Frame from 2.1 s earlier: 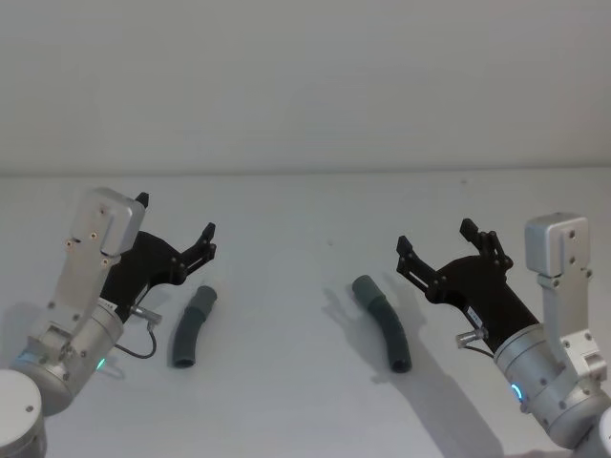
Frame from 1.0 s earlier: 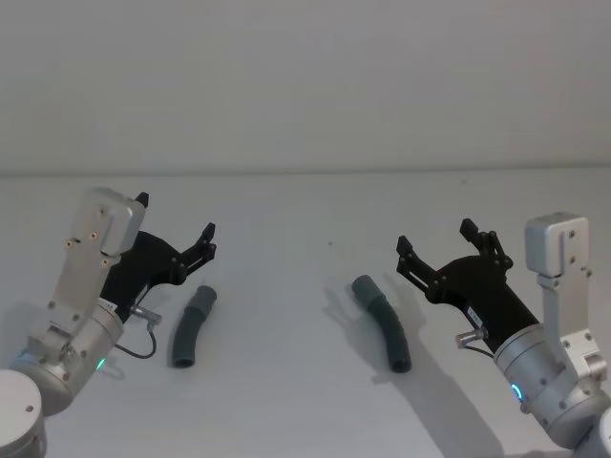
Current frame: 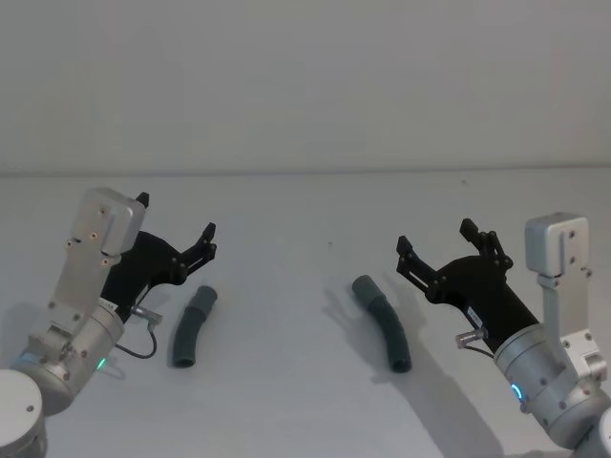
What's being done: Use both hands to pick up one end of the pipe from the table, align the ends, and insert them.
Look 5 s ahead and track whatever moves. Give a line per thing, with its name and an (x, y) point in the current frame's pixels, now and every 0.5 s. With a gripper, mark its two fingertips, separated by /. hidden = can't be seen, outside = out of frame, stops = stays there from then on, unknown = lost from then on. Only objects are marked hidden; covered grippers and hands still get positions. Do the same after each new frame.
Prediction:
robot's left gripper: (148, 196)/(211, 226) (161, 211)/(222, 238) (170, 237)/(232, 260) (159, 255)/(223, 277) (157, 278)/(220, 298) (159, 294)/(220, 312) (164, 300)/(224, 318) (176, 304)/(221, 319) (183, 307)/(216, 318) (183, 306)/(210, 316) (182, 305)/(203, 313)

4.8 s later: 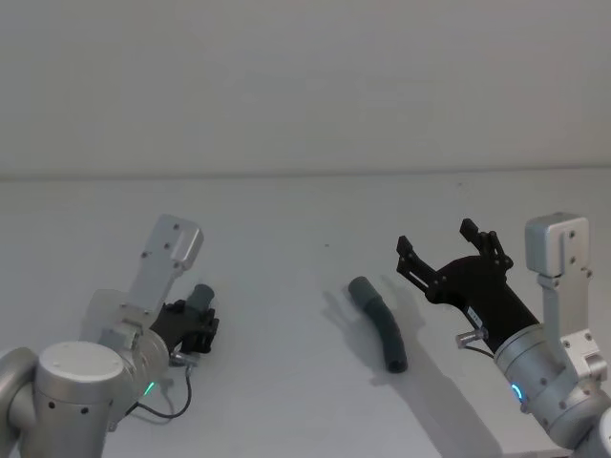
gray pipe with white connector: (192, 318) (188, 317) (185, 308) (202, 273) (215, 251) (219, 248) (210, 258) (200, 267) (188, 272) (192, 274) (197, 274)
robot's left gripper: (182, 306)/(206, 315) (180, 307)/(200, 314) (180, 296)/(199, 303) (200, 256)/(218, 266) (220, 234)/(236, 247) (227, 233)/(239, 250) (224, 245)/(230, 264) (211, 261)/(210, 280) (199, 265)/(196, 283) (203, 267)/(199, 286) (208, 267)/(205, 286)

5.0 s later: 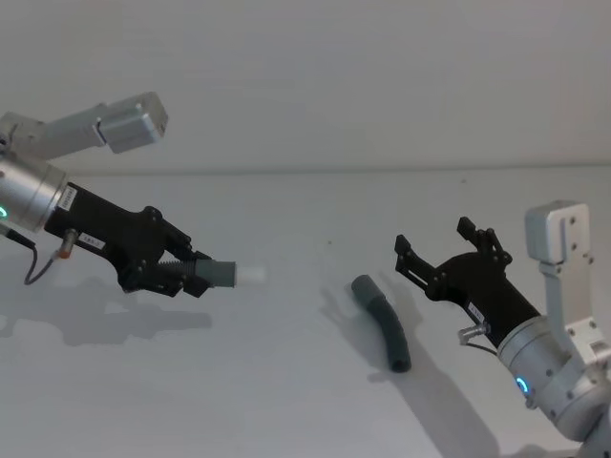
gray corrugated pipe with socket: (387, 321) (387, 321) (387, 321) (387, 321) (387, 321) (387, 321) (386, 320) (382, 311) (375, 283) (368, 261) (367, 254)
robot's right gripper: (399, 239)/(460, 220) (393, 250)/(453, 233) (379, 290)/(438, 275) (368, 325)/(426, 310) (370, 331)/(425, 314) (365, 330)/(414, 312) (376, 331)/(401, 321) (382, 322)/(394, 316) (375, 290)/(386, 283) (366, 268)/(376, 258) (367, 262)/(373, 249)

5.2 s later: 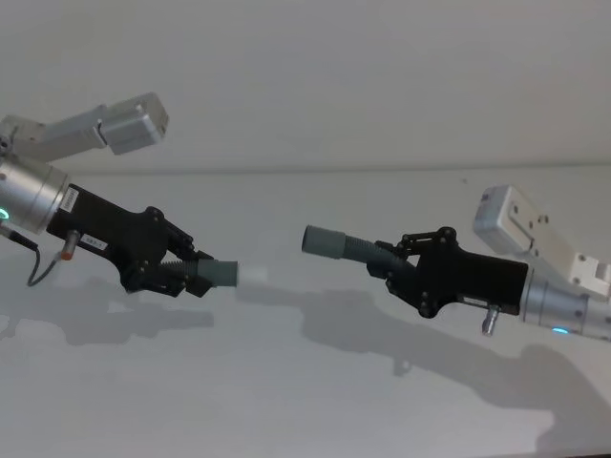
gray corrugated pipe with socket: (368, 254) (370, 266) (370, 268) (366, 263) (360, 267) (353, 268) (346, 270) (339, 272) (333, 273) stops
robot's right gripper: (369, 264)/(375, 249) (376, 275)/(378, 258) (377, 275)/(377, 259) (372, 269)/(373, 253) (367, 276)/(368, 260) (359, 275)/(360, 258) (351, 276)/(353, 260) (344, 280)/(346, 264) (338, 282)/(340, 265) (334, 281)/(335, 265) (333, 282)/(334, 265)

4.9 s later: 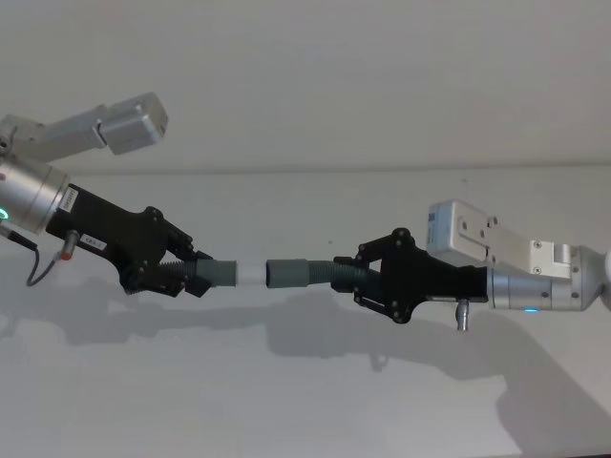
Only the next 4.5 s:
gray corrugated pipe with socket: (331, 273) (333, 271) (337, 268) (340, 268) (334, 272) (331, 272) (330, 270) (327, 269) (322, 269) (317, 269)
robot's right gripper: (333, 282)/(334, 265) (336, 279)/(337, 263) (341, 276)/(343, 260) (344, 277)/(346, 261) (341, 280)/(342, 264) (336, 282)/(337, 266) (333, 280)/(335, 264) (329, 272)/(331, 256) (322, 274)/(325, 258) (316, 279)/(318, 263)

